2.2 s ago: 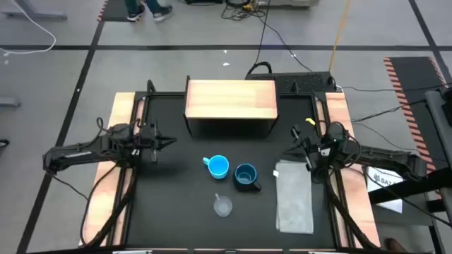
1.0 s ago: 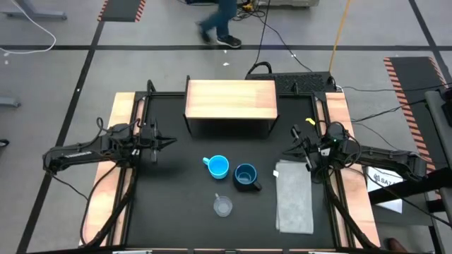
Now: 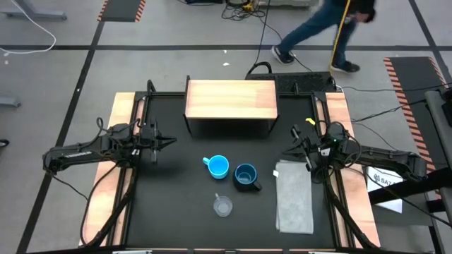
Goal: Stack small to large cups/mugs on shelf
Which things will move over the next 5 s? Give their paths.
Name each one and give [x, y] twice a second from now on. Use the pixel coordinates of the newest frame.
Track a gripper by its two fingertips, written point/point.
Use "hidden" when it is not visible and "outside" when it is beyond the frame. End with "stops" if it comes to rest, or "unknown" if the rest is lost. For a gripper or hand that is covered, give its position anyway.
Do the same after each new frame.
left gripper: [177, 140]/[177, 139] [177, 140]/[177, 139] [177, 140]/[177, 139] [177, 140]/[177, 139] [177, 139]/[177, 138] [176, 139]/[176, 137] [175, 138]/[175, 137] [172, 136]/[172, 135] [179, 140]/[179, 138] [189, 145]/[189, 143] [194, 165]/[195, 163]

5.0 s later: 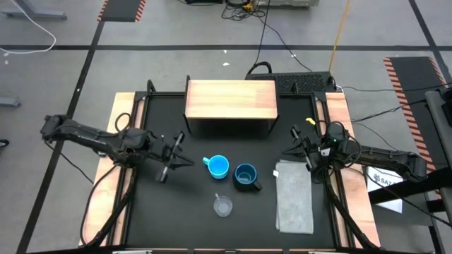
left gripper: [194, 165]/[195, 163] [202, 169]/[203, 167] [205, 181]/[206, 179] [206, 190]/[209, 187] [206, 192]/[214, 186] [206, 195]/[218, 185] [206, 195]/[221, 185] [211, 202]/[221, 199] [215, 208]/[225, 206] stops

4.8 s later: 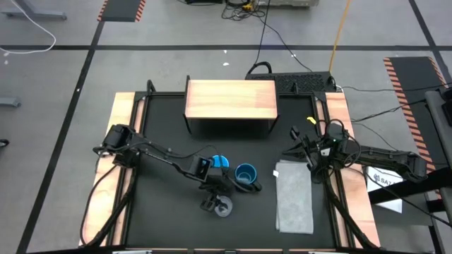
clear plastic measuring cup: [222, 205] [222, 205] [222, 205] [220, 205] [220, 206] [220, 206] [219, 195] [219, 181] [212, 161] [199, 148] [188, 147]
left gripper: [214, 210]/[227, 208] [214, 210]/[227, 207] [215, 209]/[227, 208] [215, 202]/[218, 201] [214, 202]/[217, 202] [214, 202]/[217, 202] [214, 192]/[216, 191] [213, 178]/[216, 176] [207, 157]/[209, 154] [196, 142]/[197, 139] [186, 138]/[187, 136]

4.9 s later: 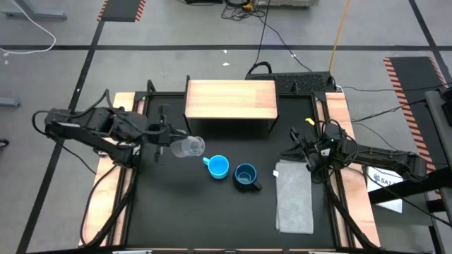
clear plastic measuring cup: [188, 146] [186, 148] [187, 147] [185, 146] [184, 146] [182, 136] [186, 122] [188, 107] [189, 96] [191, 87] [193, 78]
left gripper: [186, 138]/[187, 135] [184, 139]/[185, 137] [182, 139]/[183, 137] [179, 139]/[179, 137] [177, 139]/[177, 137] [174, 131]/[173, 128] [178, 116]/[177, 114] [178, 103]/[178, 101] [180, 92]/[179, 90] [184, 81]/[184, 79] [189, 71]/[189, 68]

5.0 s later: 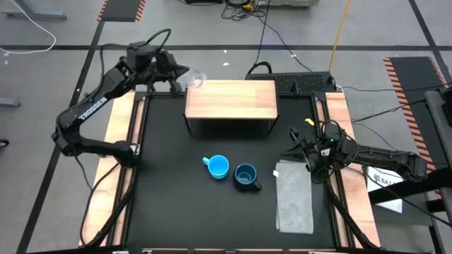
clear plastic measuring cup: [193, 78] [195, 84] [198, 89] [200, 93] [201, 96] [202, 98] [202, 100] stops
left gripper: [189, 71]/[189, 68] [192, 76]/[193, 74] [196, 81]/[197, 79] [198, 85]/[200, 83] [200, 86]/[201, 84] [200, 89]/[202, 87] [201, 91]/[202, 89] [202, 93]/[204, 91] stops

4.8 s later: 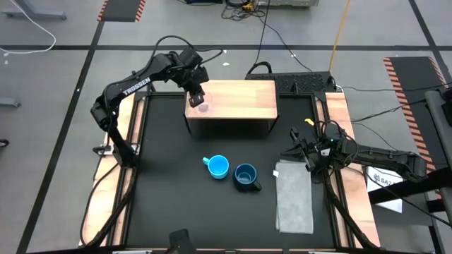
left gripper: [202, 95]/[203, 92] [202, 96]/[203, 92] [201, 97]/[203, 92] [202, 97]/[202, 89] [202, 97]/[201, 86] [197, 92]/[194, 80] [180, 91]/[177, 78] [159, 97]/[156, 84] [147, 108]/[143, 97] [141, 121]/[136, 112] [139, 131]/[135, 122]

